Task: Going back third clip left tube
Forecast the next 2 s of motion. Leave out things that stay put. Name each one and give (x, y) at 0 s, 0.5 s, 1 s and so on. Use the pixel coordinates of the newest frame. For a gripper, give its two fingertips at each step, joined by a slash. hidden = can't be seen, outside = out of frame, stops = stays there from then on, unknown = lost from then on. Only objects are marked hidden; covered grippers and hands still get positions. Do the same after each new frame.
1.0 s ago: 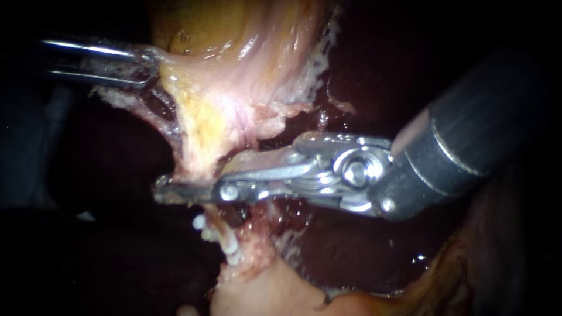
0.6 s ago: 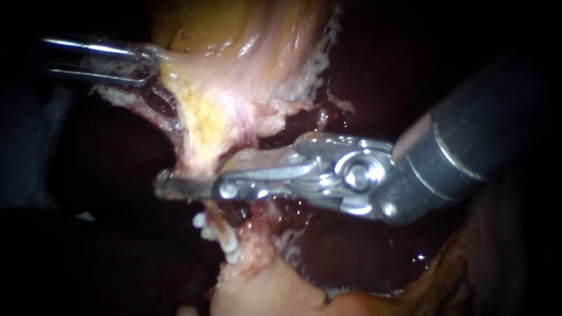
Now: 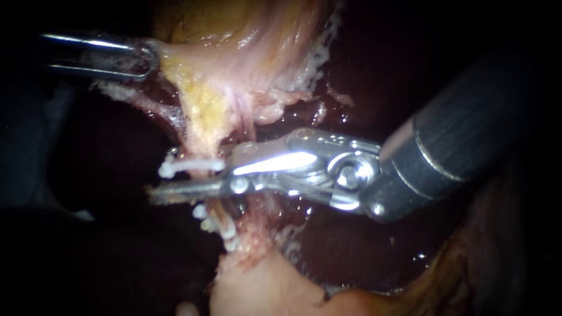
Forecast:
right gripper (clip applier): (173, 154)/(148, 195) (196, 138)/(177, 190) (245, 143)/(241, 200) (299, 146)/(298, 204) (342, 147)/(343, 206)

